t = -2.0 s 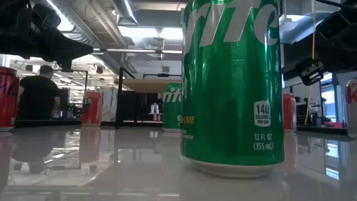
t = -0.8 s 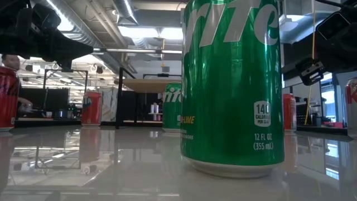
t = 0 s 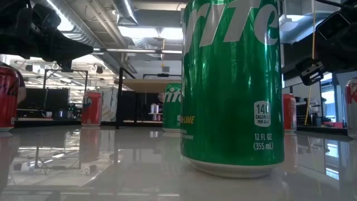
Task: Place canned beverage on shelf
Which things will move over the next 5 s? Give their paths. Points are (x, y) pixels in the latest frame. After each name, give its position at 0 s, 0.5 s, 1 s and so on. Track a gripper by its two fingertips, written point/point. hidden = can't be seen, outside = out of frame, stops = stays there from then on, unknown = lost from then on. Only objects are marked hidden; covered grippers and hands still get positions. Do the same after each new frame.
robot's left gripper: (93, 51)/(93, 51) (94, 29)/(94, 29) (94, 34)/(94, 34) (93, 23)/(93, 23) (96, 22)/(96, 22) (108, 23)/(108, 23) (110, 59)/(110, 59) (104, 74)/(106, 74) (95, 77)/(104, 78) (95, 75)/(104, 77) (95, 76)/(108, 78)
robot's right gripper: (322, 39)/(322, 39) (309, 39)/(309, 39) (283, 36)/(283, 36) (274, 36)/(274, 36) (269, 35)/(269, 35) (262, 38)/(262, 38) stops

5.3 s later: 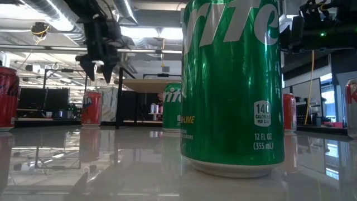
orange Fanta can: (91, 109) (91, 109) (92, 109) (93, 107) (92, 98) (98, 80) (115, 54) (135, 50) (142, 66) stops
robot's left gripper: (93, 83)/(108, 84) (88, 96)/(103, 98) (87, 101)/(101, 103) (87, 102)/(99, 103) (86, 98)/(98, 99) (90, 71)/(102, 71) (109, 47)/(120, 45) (130, 45)/(140, 40) (134, 63)/(145, 60) (134, 64)/(145, 61) (137, 64)/(149, 60)

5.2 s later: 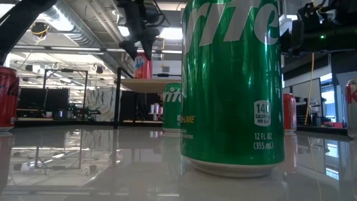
robot's left gripper: (138, 64)/(149, 60) (141, 63)/(154, 60) (152, 58)/(163, 56) (146, 32)/(155, 28) (127, 26)/(135, 23) (140, 34)/(146, 26) (157, 28)/(157, 20) (156, 32)/(156, 25) stops
robot's right gripper: (260, 43)/(260, 43) (260, 43)/(260, 43) (260, 43)/(260, 43) (260, 41)/(260, 41) (260, 40)/(260, 40) (257, 49)/(257, 49) (256, 34)/(256, 34) (271, 43)/(280, 40) (279, 72)/(289, 69) (275, 81)/(288, 79) (278, 92)/(292, 90)

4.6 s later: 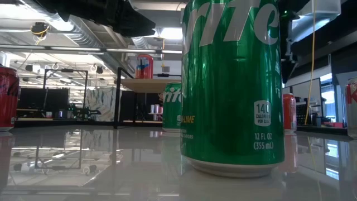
orange Fanta can: (286, 113) (286, 113) (287, 111) (291, 105) (295, 98) (292, 90) (285, 82) hidden hidden hidden hidden
robot's right gripper: (275, 83)/(288, 81) (278, 93)/(292, 91) (279, 102)/(294, 100) (283, 102)/(293, 101) (291, 88)/(301, 88) (290, 75)/(297, 79) (285, 64)/(288, 71) (263, 73)/(256, 78) (249, 81)/(231, 81) (243, 76)/(220, 77) (244, 61)/(224, 65)

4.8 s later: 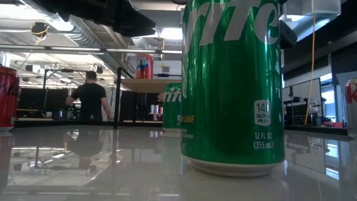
robot's left gripper: (156, 33)/(155, 26) (164, 27)/(161, 17) (196, 44)/(194, 32) (221, 57)/(219, 47) (232, 70)/(231, 63) (235, 85)/(235, 78) (234, 91)/(236, 84) (232, 92)/(237, 87) (226, 86)/(234, 78) (200, 23)/(206, 11) (156, 35)/(164, 31)
robot's right gripper: (242, 76)/(219, 76) (266, 45)/(248, 57) (277, 54)/(262, 67) (269, 52)/(256, 66) (269, 52)/(256, 66) (268, 52)/(256, 67) (267, 52)/(256, 66) (267, 52)/(255, 66) (265, 54)/(255, 67) stops

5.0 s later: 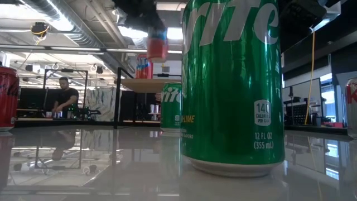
orange Fanta can: (157, 45) (148, 60) (142, 61) stops
robot's left gripper: (156, 35)/(164, 31) (149, 56)/(156, 52) (143, 58)/(150, 54) (140, 57)/(147, 53) (139, 56)/(148, 53) (139, 55)/(149, 52) (146, 43)/(154, 36) (149, 17)/(153, 5) (150, 34)/(153, 21) (141, 66)/(145, 58) (143, 82)/(149, 77)
robot's right gripper: (265, 54)/(255, 67) (265, 55)/(255, 67) (264, 54)/(255, 67) (263, 54)/(254, 66) (263, 53)/(253, 66) (263, 53)/(253, 66) (263, 53)/(253, 66) (262, 52)/(252, 65) (243, 46)/(239, 57) (219, 55)/(218, 64) (195, 76)/(202, 78)

